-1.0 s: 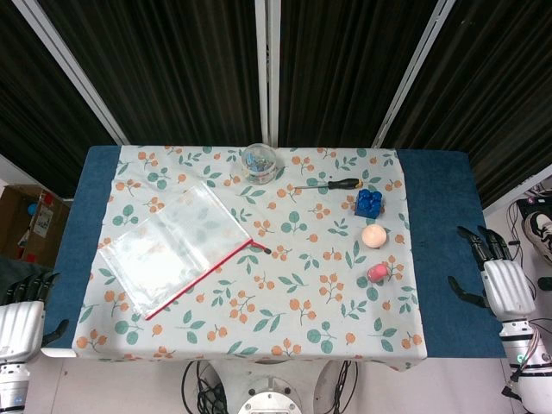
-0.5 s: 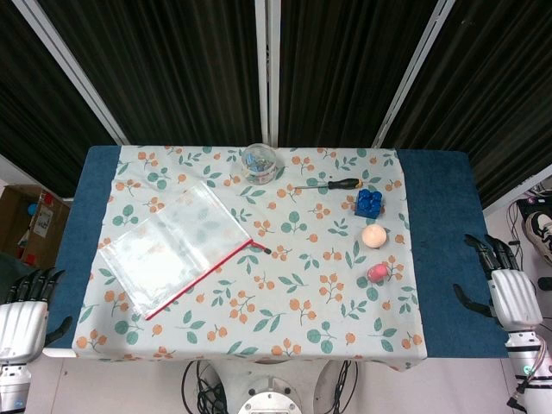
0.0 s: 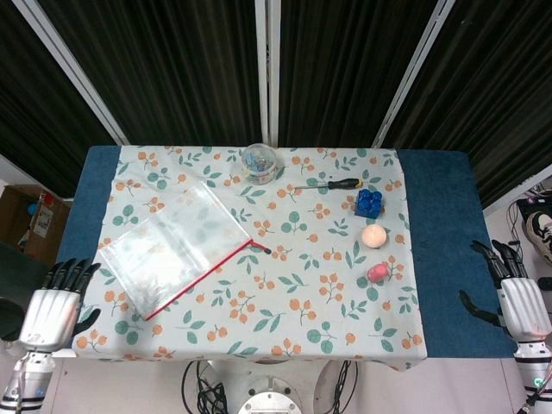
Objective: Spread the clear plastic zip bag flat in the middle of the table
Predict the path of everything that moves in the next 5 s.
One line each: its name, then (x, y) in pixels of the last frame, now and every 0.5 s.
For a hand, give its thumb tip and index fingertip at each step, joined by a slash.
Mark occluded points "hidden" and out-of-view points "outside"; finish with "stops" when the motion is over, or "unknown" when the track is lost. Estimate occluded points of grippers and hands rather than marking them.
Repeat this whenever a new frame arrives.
clear plastic bag with red zipper: (175, 248) (175, 248) (175, 248) (175, 248) (175, 248) (176, 246) (183, 252) (187, 281) (182, 286) (183, 282) (188, 273)
left robot hand: (99, 310)/(100, 264) (217, 278)/(234, 240) (257, 254)/(270, 232) (258, 248)/(267, 230) (256, 244)/(265, 228) (254, 241)/(262, 226) (245, 238)/(247, 227) (225, 256)/(223, 247) (218, 268)/(217, 259) (215, 271)/(214, 262) (211, 270)/(208, 261)
right robot hand: (460, 291)/(471, 243) (450, 288)/(459, 240) (450, 286)/(458, 238) (451, 284)/(459, 235) (451, 283)/(459, 234) (445, 280)/(452, 231) (407, 267)/(402, 218) (320, 260)/(294, 220) (256, 261)/(226, 233) (227, 257)/(207, 239) (220, 248)/(210, 238)

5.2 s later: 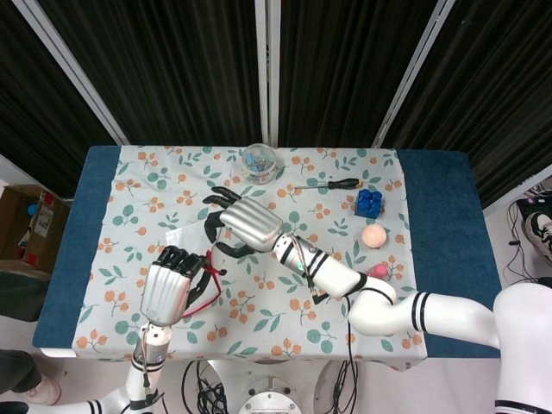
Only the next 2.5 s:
clear plastic bag with red zipper: (191, 270) (203, 248) (215, 245) (227, 246) (255, 254) (273, 260)
left robot hand: (209, 270)/(206, 260) (197, 270)/(194, 261) (171, 271)/(168, 260) (163, 275)/(159, 256) (139, 280)/(132, 234) (85, 271)/(69, 222)
right robot hand: (217, 244)/(211, 238) (228, 230)/(223, 225) (250, 218)/(246, 212) (264, 227)/(259, 220) (299, 258)/(287, 240) (352, 258)/(335, 210)

